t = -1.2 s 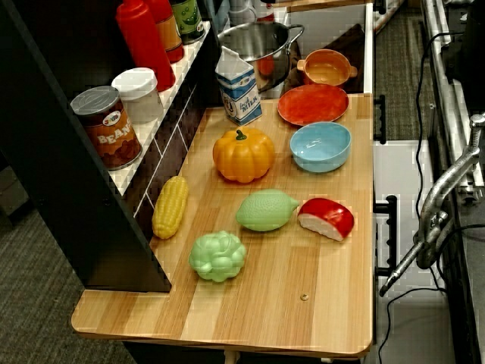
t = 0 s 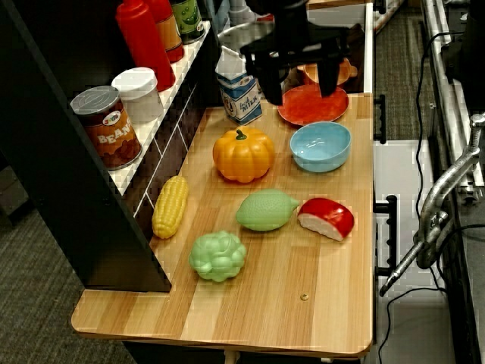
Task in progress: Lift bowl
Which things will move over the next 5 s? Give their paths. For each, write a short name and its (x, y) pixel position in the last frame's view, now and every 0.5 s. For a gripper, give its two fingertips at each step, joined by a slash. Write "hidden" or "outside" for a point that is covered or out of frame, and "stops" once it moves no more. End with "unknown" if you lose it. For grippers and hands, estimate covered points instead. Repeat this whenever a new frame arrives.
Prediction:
light blue bowl: (321, 146) (321, 146) (321, 146) (321, 146) (321, 146) (321, 146) (321, 146) (324, 147) (339, 148) (335, 132) (329, 103)
black robot gripper: (276, 105)/(327, 96) (285, 117)/(323, 99) (294, 129)/(319, 102) (301, 140)/(321, 111) (305, 151)/(327, 123) (310, 161)/(332, 136) (312, 173)/(334, 146) (315, 182)/(335, 155) (323, 180)/(338, 159) (316, 159)/(329, 140) (311, 147)/(324, 129)

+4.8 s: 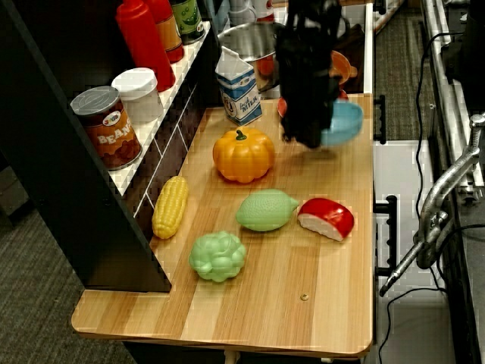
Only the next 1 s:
light blue bowl: (333, 123) (323, 72) (314, 21)

